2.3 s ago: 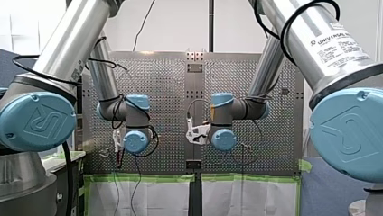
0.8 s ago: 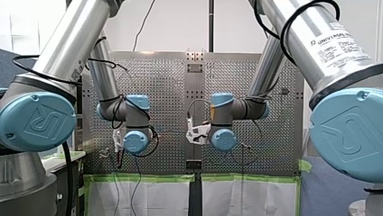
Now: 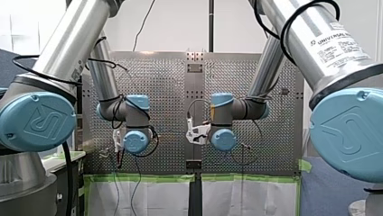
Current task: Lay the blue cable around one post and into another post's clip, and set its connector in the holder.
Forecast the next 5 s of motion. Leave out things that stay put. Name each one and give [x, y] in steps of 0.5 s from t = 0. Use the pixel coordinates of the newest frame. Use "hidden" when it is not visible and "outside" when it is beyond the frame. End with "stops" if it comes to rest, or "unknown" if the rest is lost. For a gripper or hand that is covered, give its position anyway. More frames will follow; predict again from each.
blue cable with connector: [139, 170] [139, 170] [139, 170] [139, 170] [139, 170] [139, 170] [139, 170] [134, 169] [133, 163] [133, 159] [134, 154]
robot's left gripper: [150, 131] [150, 131] [150, 131] [150, 131] [150, 131] [151, 132] [151, 132] [147, 127] [146, 115] [146, 107] [147, 103]
robot's right gripper: [208, 128] [208, 128] [208, 128] [208, 128] [208, 128] [207, 128] [207, 128] [206, 146] [206, 152] [202, 134] [200, 112]

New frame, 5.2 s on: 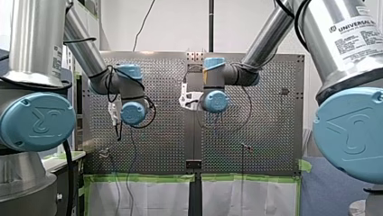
blue cable with connector: [135, 152] [136, 145] [135, 136] [129, 127] [126, 121] [123, 115] [117, 106] [113, 98] [110, 95] [107, 94] [104, 93]
robot's left gripper: [146, 102] [146, 95] [140, 91] [131, 88] [128, 74] [121, 68] [118, 57] [112, 45] [106, 41] [100, 42] [99, 49]
robot's right gripper: [199, 101] [200, 79] [200, 60] [199, 51] [197, 51] [195, 47] [190, 48] [188, 41] [185, 41] [183, 33] [183, 40]

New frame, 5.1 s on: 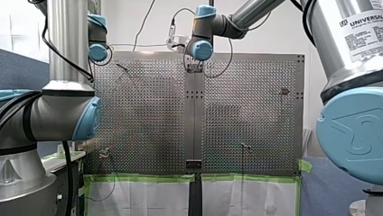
blue cable with connector: [103, 92] [103, 96] [104, 97] [104, 97] [105, 97] [108, 98] [109, 98] [113, 99] [119, 99] [126, 99] [133, 99]
robot's left gripper: [100, 51] [100, 58] [103, 64] [105, 68] [106, 68] [109, 76] stops
robot's right gripper: [183, 43] [186, 51] [189, 59] [195, 60] [199, 60] [203, 69] [209, 80] [215, 89] [225, 98] [241, 111] [252, 134]

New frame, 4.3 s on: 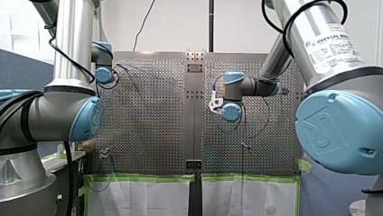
blue cable with connector: [123, 99] [130, 99] [137, 100] [144, 100] [149, 100] [154, 101] [158, 102] [161, 106] [162, 109] stops
robot's right gripper: [234, 103] [247, 124] [261, 147] [276, 165] [283, 158] [289, 165] [292, 179] [294, 196] [296, 205] [298, 199] [296, 185]

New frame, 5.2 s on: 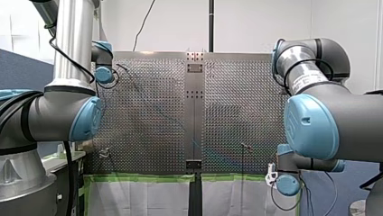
robot's right gripper: [295, 181] [293, 168] [288, 145] [285, 129] [281, 138] [283, 147] stops

